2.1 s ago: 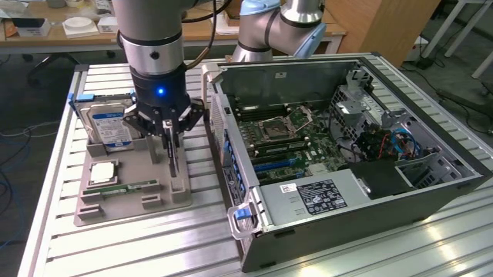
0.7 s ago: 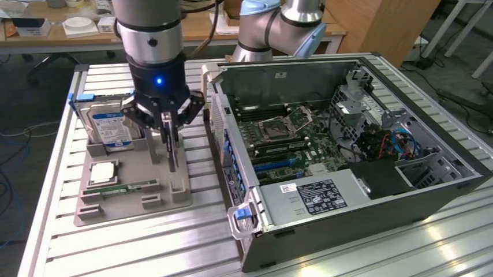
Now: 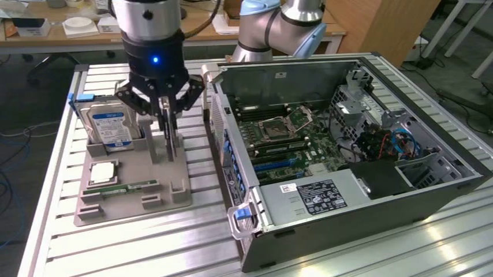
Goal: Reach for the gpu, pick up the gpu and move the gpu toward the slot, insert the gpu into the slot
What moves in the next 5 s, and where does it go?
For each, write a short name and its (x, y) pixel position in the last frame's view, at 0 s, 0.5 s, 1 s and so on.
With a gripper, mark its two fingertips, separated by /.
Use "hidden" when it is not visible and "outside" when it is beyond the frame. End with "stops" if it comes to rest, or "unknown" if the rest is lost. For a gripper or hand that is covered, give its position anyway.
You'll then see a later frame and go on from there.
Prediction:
graphics card: (168, 128) (166, 118) (164, 107) (163, 96) (161, 85) (163, 84) (170, 84) (180, 83) (194, 82) (209, 82) (224, 81)
gripper: (173, 127)/(164, 128) (172, 118)/(162, 119) (170, 108)/(160, 109) (169, 97)/(158, 98) (167, 87)/(156, 88) (168, 87)/(158, 88) (174, 86)/(164, 87) (185, 85)/(174, 86) (198, 84)/(188, 85) (212, 83)/(202, 84) (226, 83)/(216, 83)

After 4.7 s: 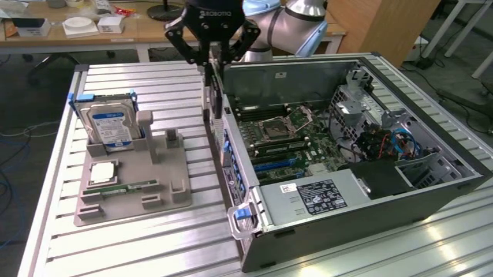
graphics card: (215, 82) (231, 81) (245, 80) (257, 80) (268, 79) (280, 78) (288, 77) (293, 76) (300, 75) (310, 74) (318, 74)
gripper: (218, 83)/(208, 84) (232, 82)/(222, 83) (246, 81)/(237, 82) (259, 80)/(250, 81) (271, 80)/(262, 80) (282, 79)/(273, 79) (290, 78)/(282, 79) (294, 79)/(286, 79) (303, 78)/(295, 79) (314, 78)/(306, 78) (324, 77)/(316, 77)

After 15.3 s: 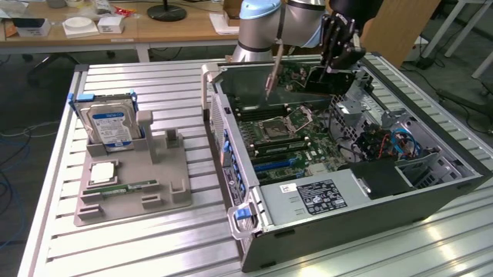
graphics card: (312, 78) (312, 81) (312, 83) (311, 85) (311, 87) (309, 90) (308, 93) (306, 95) (305, 97) (303, 99) (302, 101)
gripper: (321, 76)/(324, 81) (325, 77)/(328, 82) (324, 79)/(327, 84) (322, 81)/(325, 86) (320, 83)/(323, 88) (318, 87)/(321, 92) (317, 90)/(320, 95) (316, 92)/(319, 97) (314, 93)/(318, 98) (311, 94)/(315, 99) (311, 95)/(314, 100)

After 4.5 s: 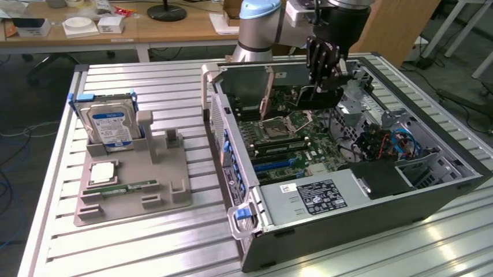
graphics card: (303, 99) (302, 101) (301, 103) (299, 105) (295, 107) (294, 110) (293, 114) (291, 117) (290, 120) (289, 123) (288, 126)
gripper: (311, 94)/(315, 99) (311, 95)/(314, 100) (310, 97)/(313, 102) (309, 100)/(312, 106) (302, 103)/(306, 108) (302, 106)/(305, 111) (303, 109)/(306, 115) (301, 112)/(304, 118) (299, 115)/(302, 121) (297, 119)/(301, 125) (295, 122)/(299, 128)

